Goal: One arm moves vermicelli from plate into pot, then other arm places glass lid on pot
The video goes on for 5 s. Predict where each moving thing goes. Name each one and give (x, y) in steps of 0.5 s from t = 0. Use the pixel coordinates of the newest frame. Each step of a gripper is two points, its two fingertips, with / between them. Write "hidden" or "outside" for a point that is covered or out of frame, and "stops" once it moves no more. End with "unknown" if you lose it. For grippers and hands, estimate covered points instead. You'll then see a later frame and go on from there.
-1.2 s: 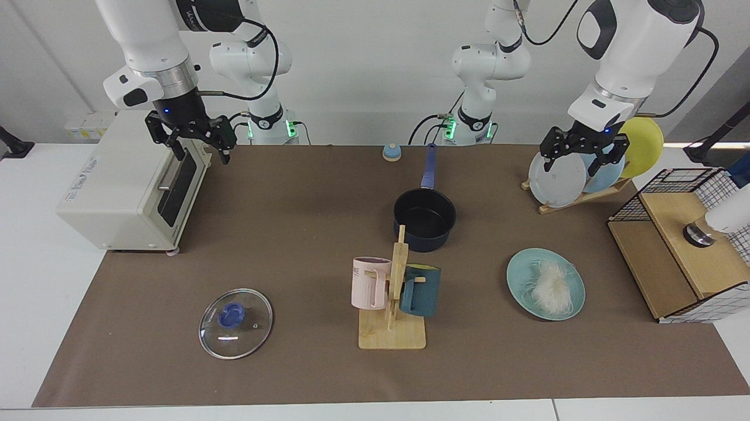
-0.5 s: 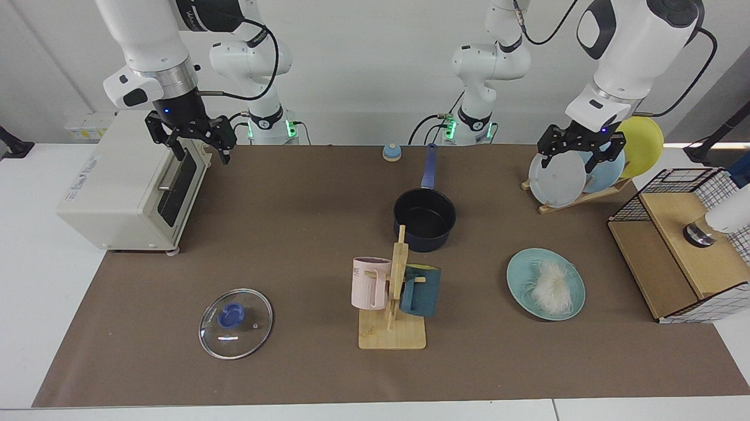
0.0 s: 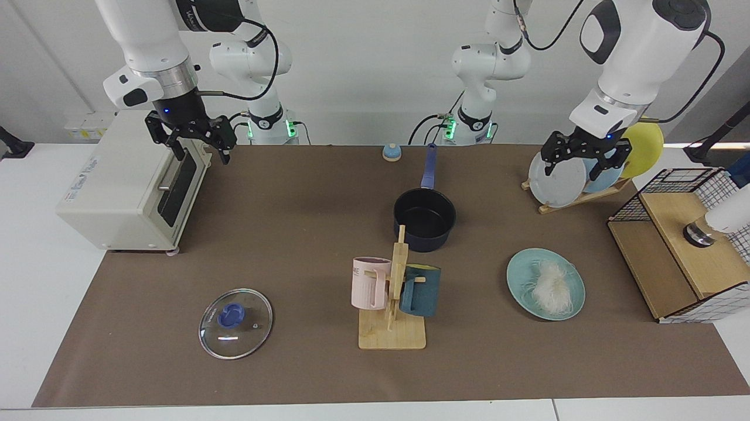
white vermicelli bundle: (551, 288) (551, 288) (551, 288) (552, 289) (556, 293) (560, 277) (524, 239) (463, 218) (433, 216) (428, 222) (425, 223)
robot's left gripper: (549, 172)/(590, 176) (551, 235)/(593, 241) (542, 282)/(579, 287) (535, 286)/(569, 290) (541, 290)/(557, 292) (549, 272)/(564, 275) (519, 224)/(534, 226) (444, 210)/(458, 210) (425, 210)/(439, 210) (421, 219)/(434, 220) (426, 220)/(457, 219)
robot's right gripper: (184, 159)/(226, 162) (184, 159)/(226, 162) (184, 159)/(226, 162) (184, 159)/(226, 162) (181, 158)/(223, 162) (172, 184)/(213, 189) (172, 269)/(212, 274) (198, 317)/(235, 321) (216, 319)/(251, 322) (226, 321)/(244, 322) (225, 316)/(242, 318)

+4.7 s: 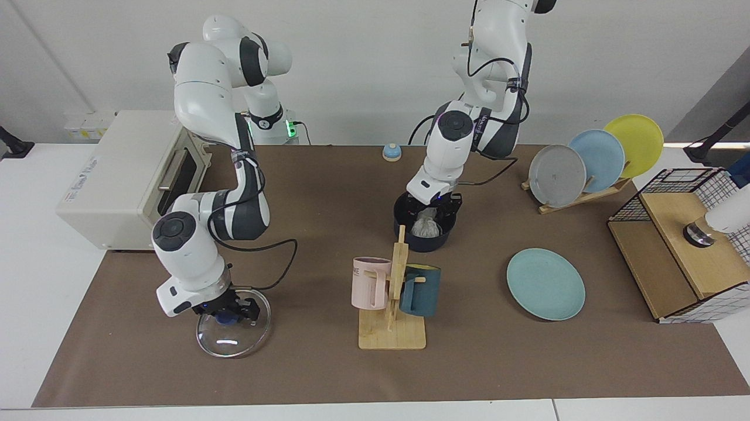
glass lid with blue knob: (232, 323) (244, 298) (282, 230) (355, 204) (414, 199) (422, 214) stops
robot's left gripper: (416, 219)/(440, 219) (467, 223)/(501, 225) (552, 223)/(592, 226) (563, 188)/(605, 190) (559, 169)/(600, 169) (556, 170)/(597, 170) (554, 169)/(595, 169) stops
robot's right gripper: (226, 320)/(243, 322) (238, 294)/(255, 296) (276, 226)/(293, 228) (354, 191)/(370, 192) (408, 200)/(424, 203) (415, 210)/(430, 213) (418, 209)/(433, 211) (417, 209)/(432, 212) (414, 207)/(437, 210) (391, 196)/(426, 202) (292, 170)/(331, 179)

